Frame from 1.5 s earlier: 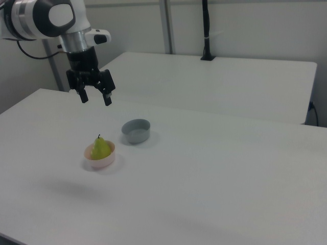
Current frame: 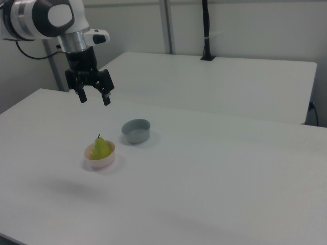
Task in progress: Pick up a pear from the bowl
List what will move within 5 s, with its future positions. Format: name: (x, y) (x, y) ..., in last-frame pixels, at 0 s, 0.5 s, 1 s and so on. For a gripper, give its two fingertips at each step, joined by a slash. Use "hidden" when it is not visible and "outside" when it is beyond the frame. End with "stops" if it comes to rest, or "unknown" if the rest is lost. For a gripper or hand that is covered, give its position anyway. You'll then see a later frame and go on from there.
green pear: (101, 150) (101, 150) (101, 150) (101, 150) (101, 150) (101, 150) (101, 150) (100, 150) (102, 146) (107, 139) (112, 131)
gripper: (107, 104)/(86, 102) (93, 106)/(71, 105) (91, 109)/(69, 108) (96, 125)/(75, 123) (102, 139)/(81, 137) (106, 145)/(86, 145) (107, 149)/(89, 149) (107, 151)/(91, 150) (106, 150)/(92, 149) (103, 140)/(88, 140) (105, 128)/(90, 128)

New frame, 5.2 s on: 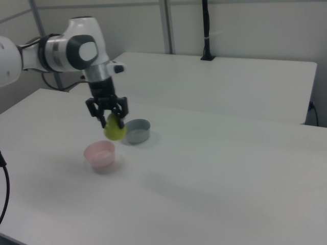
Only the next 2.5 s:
green pear: (115, 128) (137, 145) (158, 163) (161, 166) (161, 168) (160, 169)
gripper: (122, 128)/(106, 128) (158, 137)/(141, 136) (169, 163)/(153, 161) (169, 167)/(150, 165) (165, 145)/(141, 144) (128, 117)/(107, 117)

